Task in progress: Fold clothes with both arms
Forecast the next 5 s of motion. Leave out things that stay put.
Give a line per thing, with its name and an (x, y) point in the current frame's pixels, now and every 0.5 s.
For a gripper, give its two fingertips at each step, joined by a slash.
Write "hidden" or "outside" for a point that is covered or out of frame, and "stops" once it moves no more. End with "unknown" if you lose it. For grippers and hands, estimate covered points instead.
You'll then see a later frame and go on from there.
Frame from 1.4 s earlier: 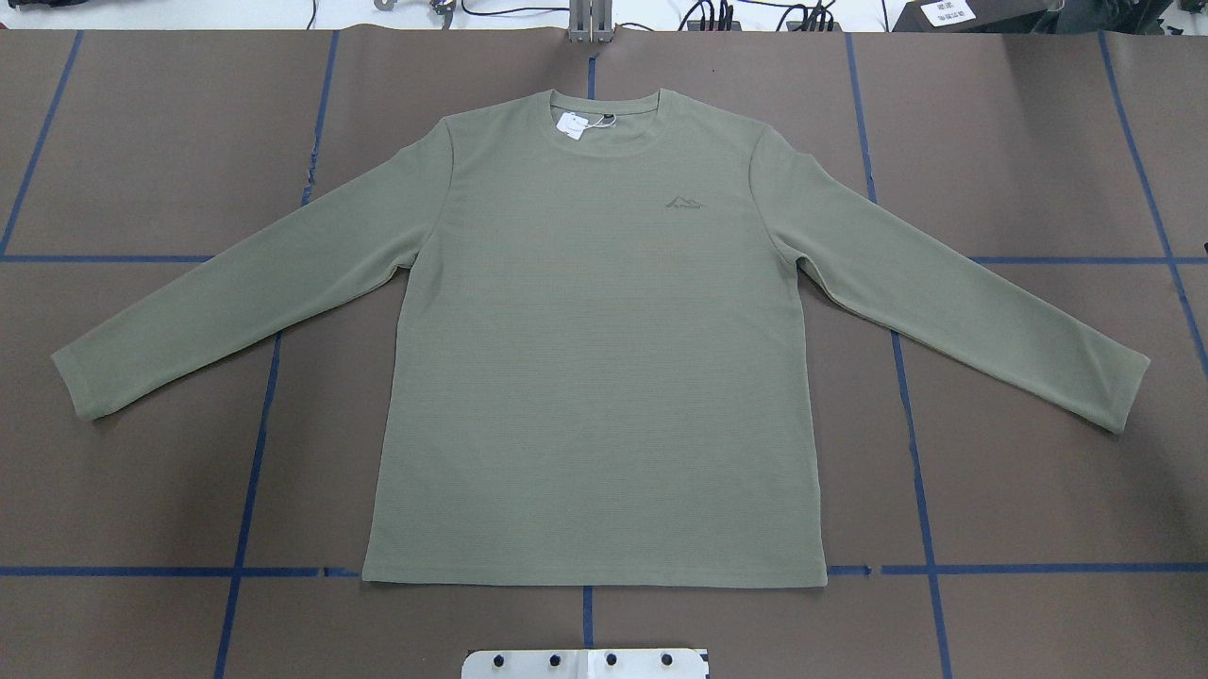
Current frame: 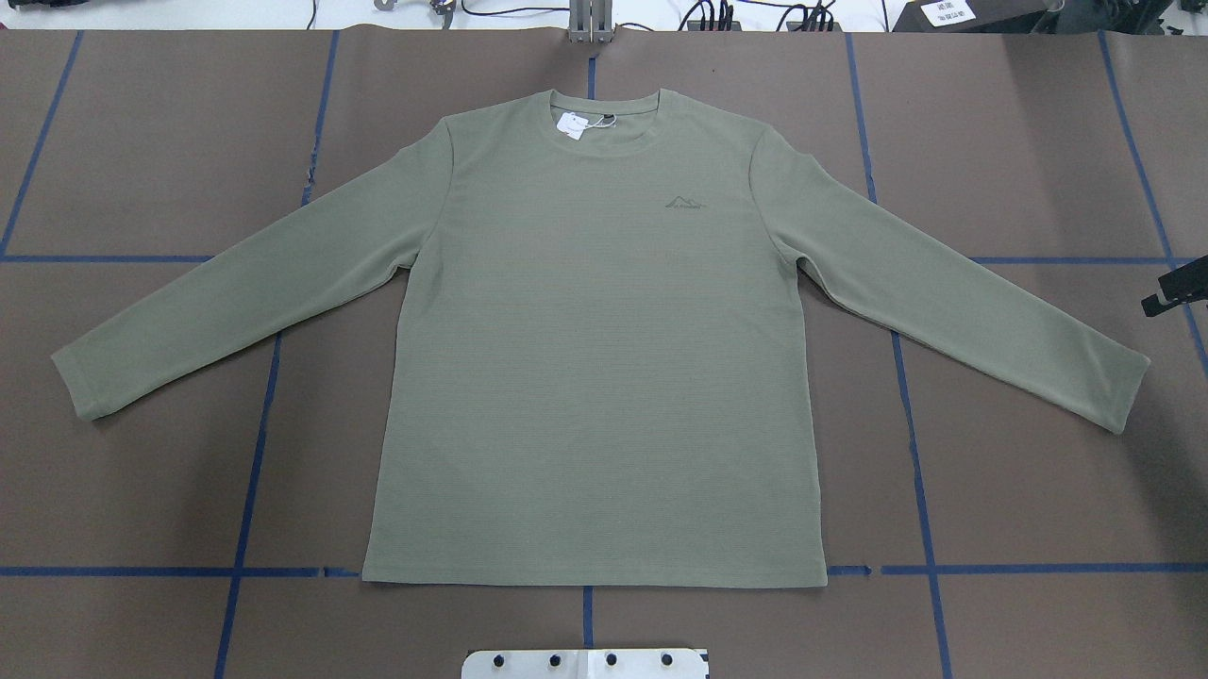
green long-sleeve shirt: (597, 334) (597, 334) (597, 334) (597, 334) (597, 334) (597, 334) (596, 334) (591, 334) (577, 336) (563, 337) (557, 339)
robot's right gripper: (1146, 311)/(1206, 314) (1132, 324)/(1190, 327) (1121, 342)/(1178, 343) (1121, 353)/(1176, 355) (1120, 360)/(1173, 362) (1129, 364)/(1150, 365) (1131, 356)/(1133, 356) (1092, 313)/(1094, 313) (922, 254)/(924, 255) (711, 151)/(712, 152) (490, 157)/(492, 159)

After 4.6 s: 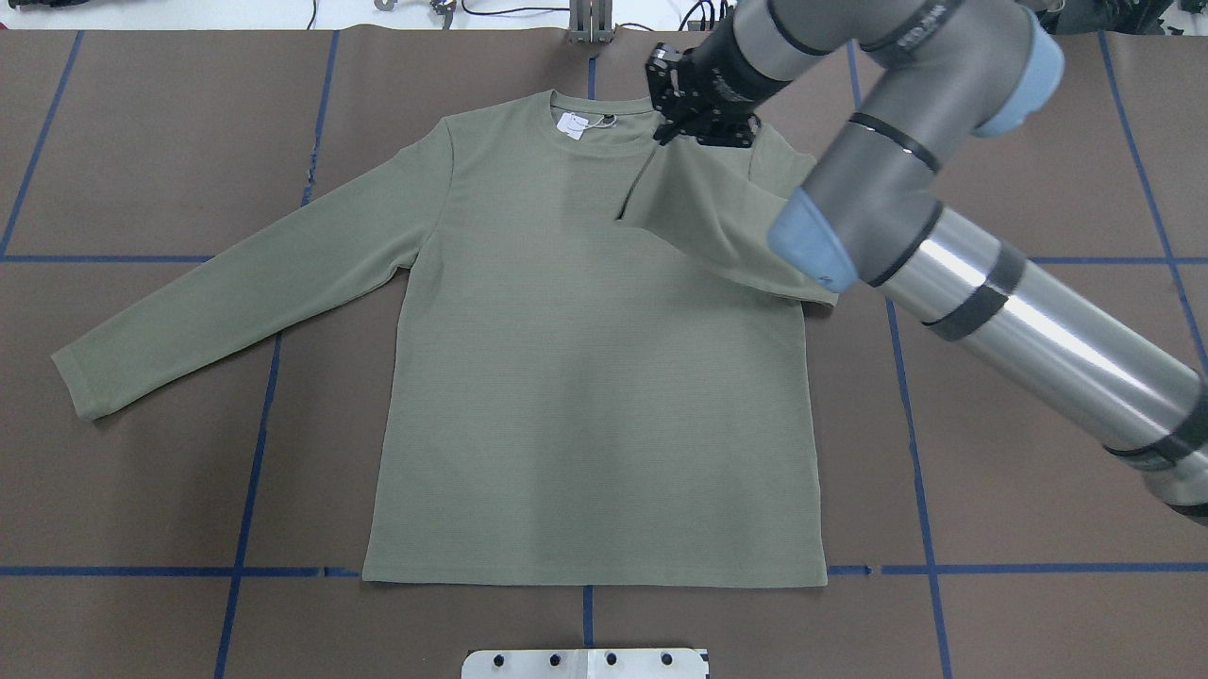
robot's left gripper: outside outside outside outside outside/(16, 248) outside/(51, 303) (22, 333)/(70, 332) (41, 345)/(83, 346) (50, 354)/(85, 355) stops
robot's right gripper: (658, 139)/(660, 140) (467, 166)/(468, 167) (423, 186)/(427, 188) (374, 170)/(416, 199) (399, 130)/(466, 183) (616, 129)/(677, 185) (690, 137)/(750, 192) stops

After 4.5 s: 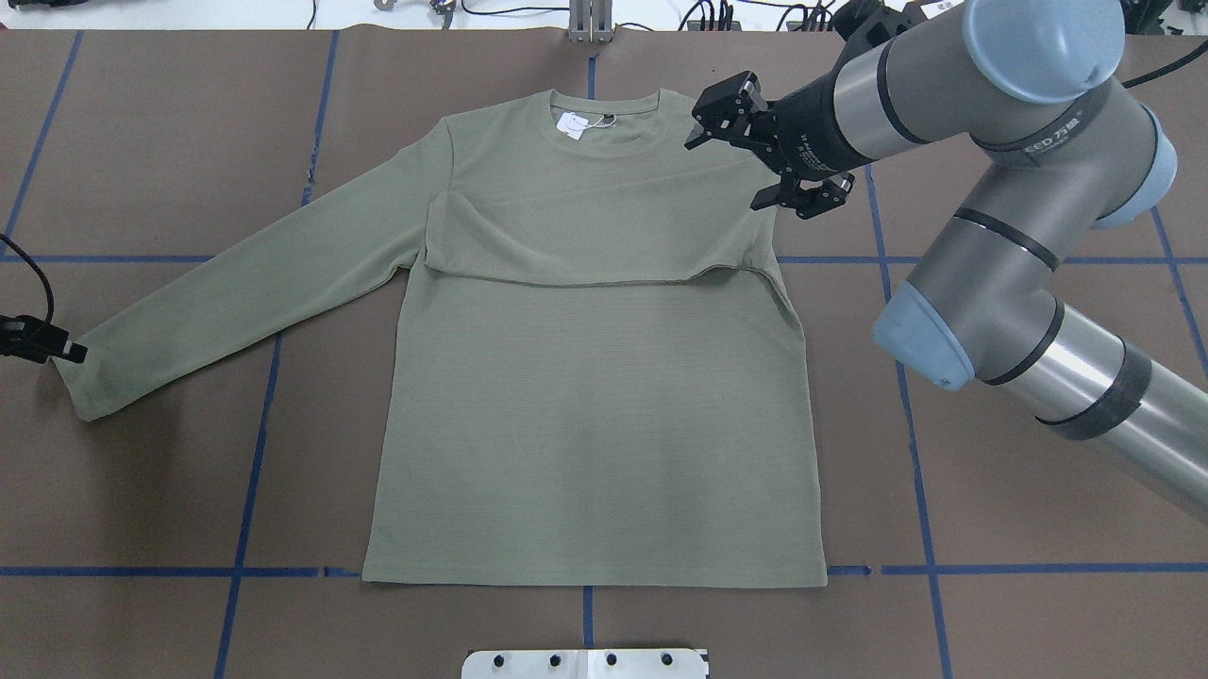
green long-sleeve shirt: (557, 341) (557, 341) (557, 341) (557, 341) (557, 341) (557, 341) (558, 341) (565, 342) (577, 344) (590, 346) (598, 349)
robot's left gripper: (47, 356)/(82, 356) (50, 357)/(80, 357) (63, 358)/(72, 358) (51, 359)/(78, 359) (48, 359)/(77, 359) (52, 359)/(75, 359) (70, 355)/(72, 355) (125, 315)/(127, 315) (290, 240)/(291, 239) (499, 158)/(501, 157) (697, 131)/(699, 129)
robot's right gripper: (691, 144)/(751, 199) (687, 143)/(747, 199) (685, 142)/(745, 198) (683, 141)/(744, 197) (683, 140)/(744, 196) (686, 142)/(747, 198) (688, 142)/(749, 198) (735, 147)/(794, 200) (836, 160)/(897, 201) (970, 182)/(1034, 214) (1033, 189)/(1097, 220)

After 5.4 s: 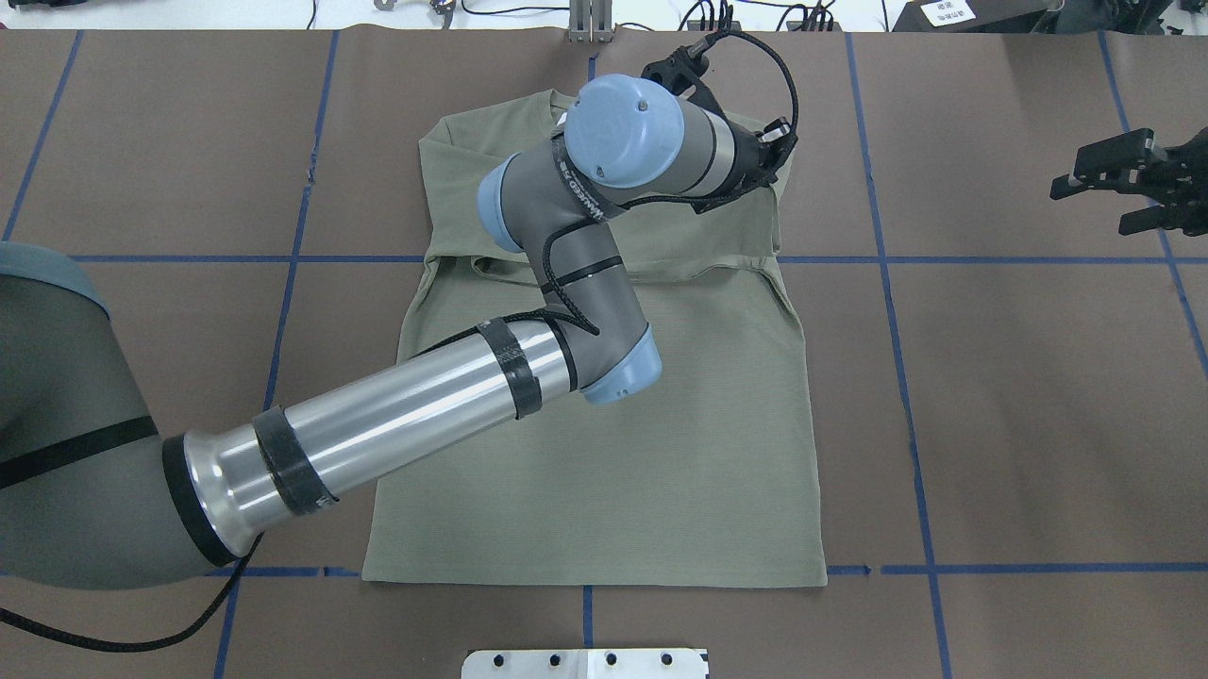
robot's left gripper: (764, 178)/(766, 177) (773, 214)/(793, 201) (719, 244)/(782, 202) (566, 289)/(626, 256) (415, 329)/(474, 314) (361, 338)/(419, 326) stops
robot's right gripper: (1053, 191)/(1117, 224) (1057, 193)/(1120, 225) (1003, 227)/(1066, 259) (875, 320)/(940, 354) (790, 428)/(853, 463) (762, 498)/(824, 537) (774, 539)/(835, 583) (784, 562)/(841, 603) (789, 566)/(837, 599) (802, 574)/(829, 593) (816, 590)/(817, 591)

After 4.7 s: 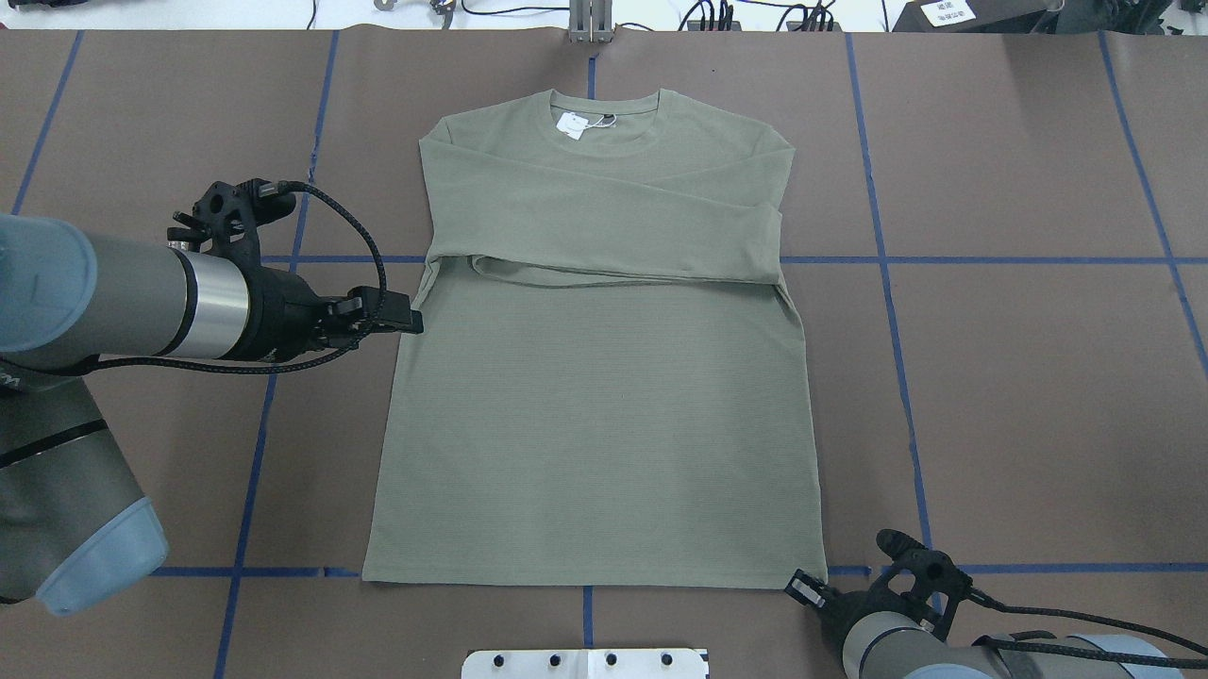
robot's left gripper: (359, 337)/(418, 324) (361, 350)/(418, 327) (352, 443)/(413, 419) (340, 541)/(402, 519) (342, 555)/(399, 535) (348, 571)/(397, 555) (354, 576)/(393, 564) (379, 582)/(381, 581) (394, 616)/(396, 615) (393, 614)/(395, 613) (401, 496)/(403, 495)
robot's right gripper: (813, 586)/(820, 591) (817, 589)/(818, 590) (828, 587)/(828, 587) (828, 587)/(829, 587) (828, 586)/(829, 587) (827, 586)/(828, 587) (827, 586)/(828, 587) (824, 587)/(825, 587) (833, 599)/(834, 600) (837, 580)/(838, 580) (807, 464)/(807, 465)

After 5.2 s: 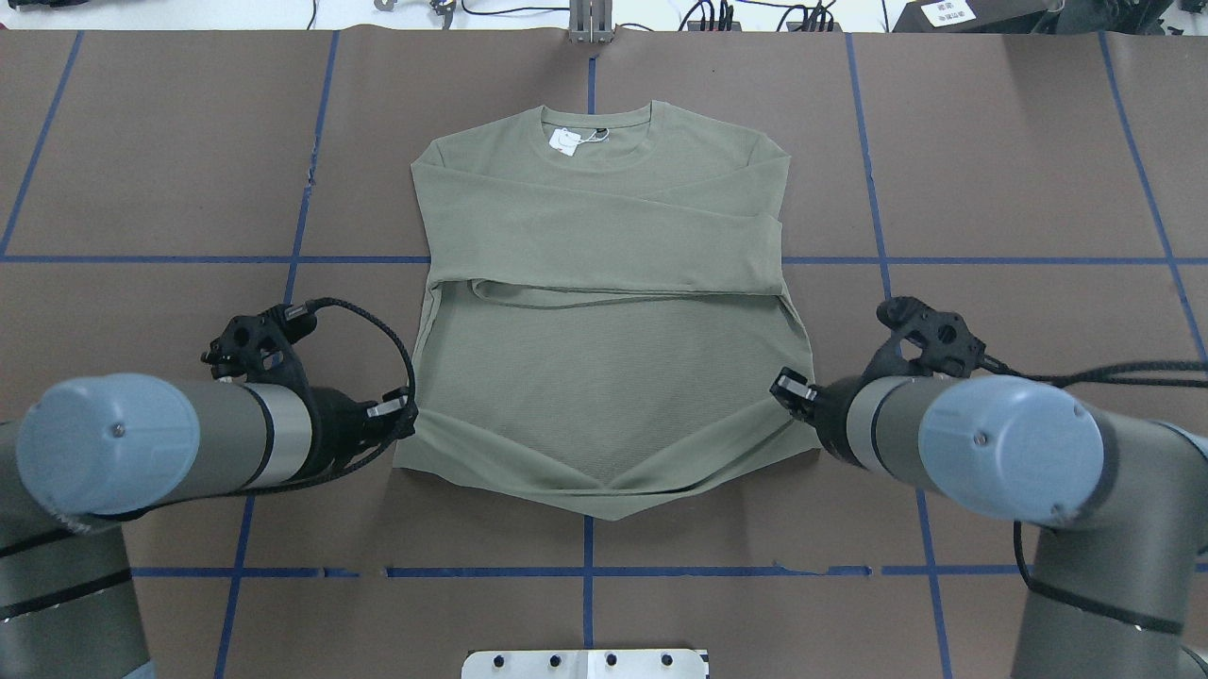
green long-sleeve shirt: (602, 307) (600, 262) (599, 247) (602, 240) stops
robot's left gripper: (405, 437)/(406, 436) (384, 278)/(386, 277) (383, 204)/(384, 203) (411, 179)/(412, 179) (408, 174)/(409, 173) (400, 164)/(401, 163) (402, 162)/(405, 161) (402, 161)/(409, 159) (390, 150)/(403, 147) (373, 155)/(386, 150) (374, 158)/(387, 153)
robot's right gripper: (799, 414)/(800, 415) (801, 265)/(802, 265) (796, 186)/(797, 187) (780, 158)/(781, 158) (782, 148)/(783, 148) (788, 149)/(788, 149) (788, 155)/(789, 156) (786, 155)/(788, 156) (766, 140)/(795, 156) (788, 190)/(827, 215) (803, 281)/(843, 312)

